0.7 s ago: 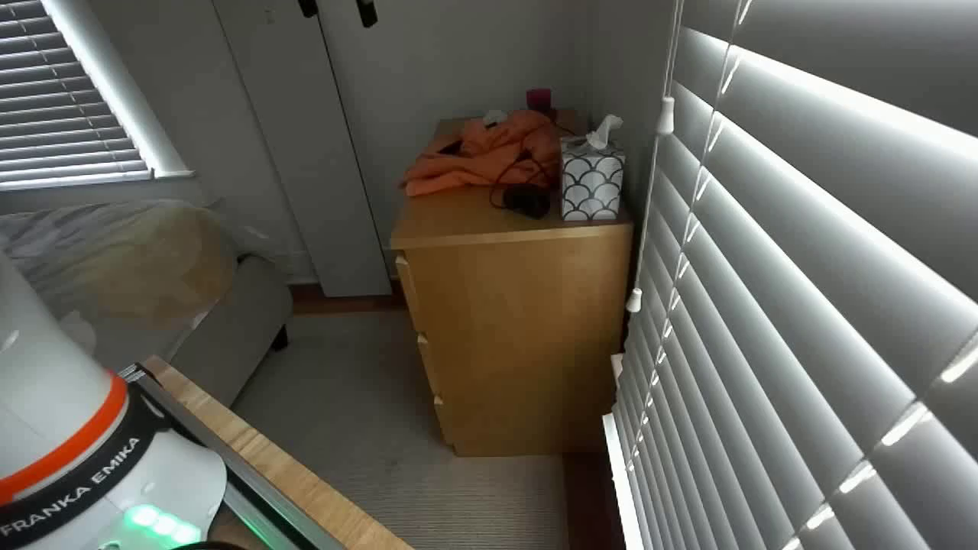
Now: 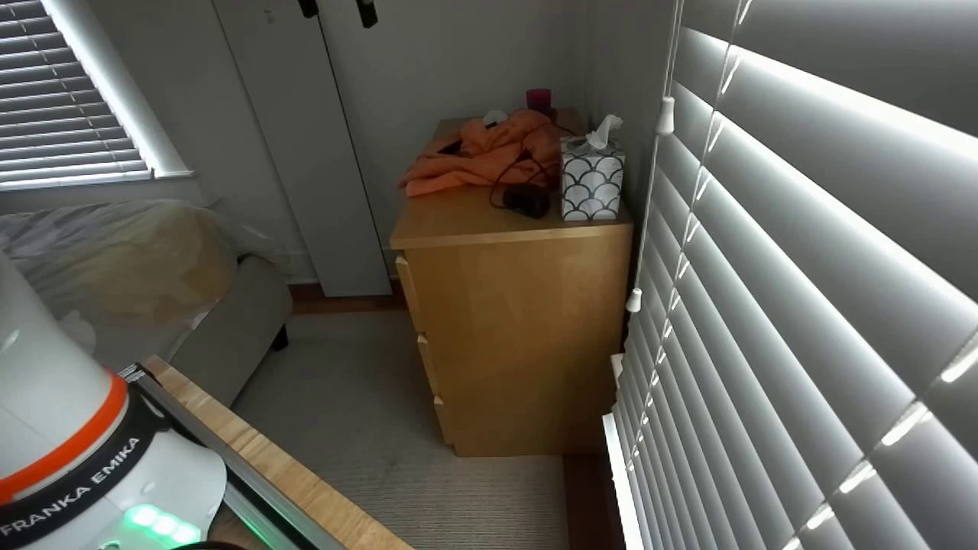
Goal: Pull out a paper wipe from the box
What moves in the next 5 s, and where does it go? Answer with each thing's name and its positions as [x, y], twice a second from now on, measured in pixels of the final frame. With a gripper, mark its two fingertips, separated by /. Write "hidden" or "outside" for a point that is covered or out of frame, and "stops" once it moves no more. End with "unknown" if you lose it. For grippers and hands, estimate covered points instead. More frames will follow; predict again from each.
white paper wipe: [599, 134] [599, 134] [599, 134] [599, 134] [599, 134] [599, 134] [598, 134] [597, 131] [591, 119] [577, 86] [559, 58]
gripper: [370, 25]/[315, 17] outside outside [592, 54]/[539, 46] [622, 101]/[570, 96] [619, 117]/[570, 113] [607, 125]/[583, 123] [599, 123]/[598, 123] [589, 96]/[589, 96] [562, 29]/[562, 29] outside

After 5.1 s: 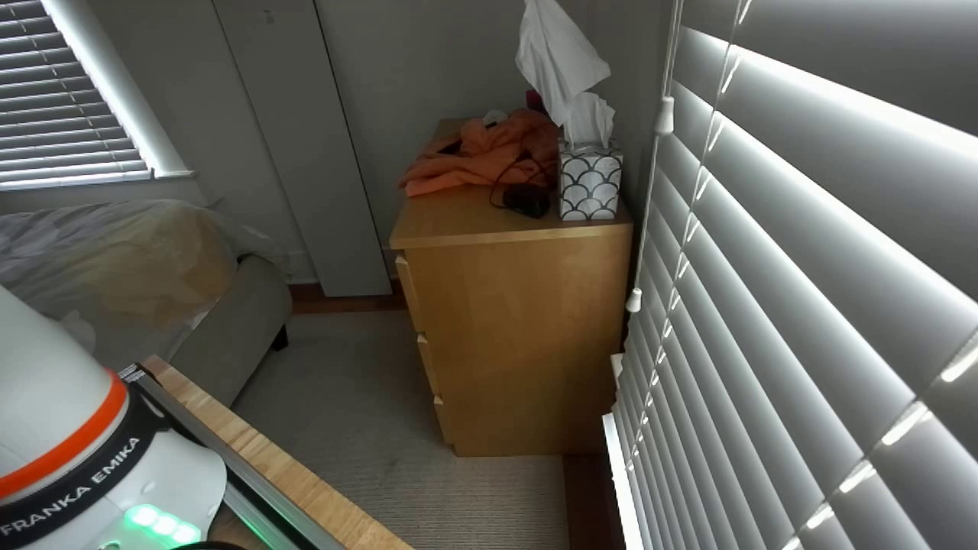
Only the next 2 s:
white paper wipe: [556, 55] [455, 101] [461, 137] [476, 172] [473, 174]
gripper: outside [446, 35]/[446, 35] [452, 95]/[452, 95] [460, 143]/[460, 143] [456, 170]/[449, 166]

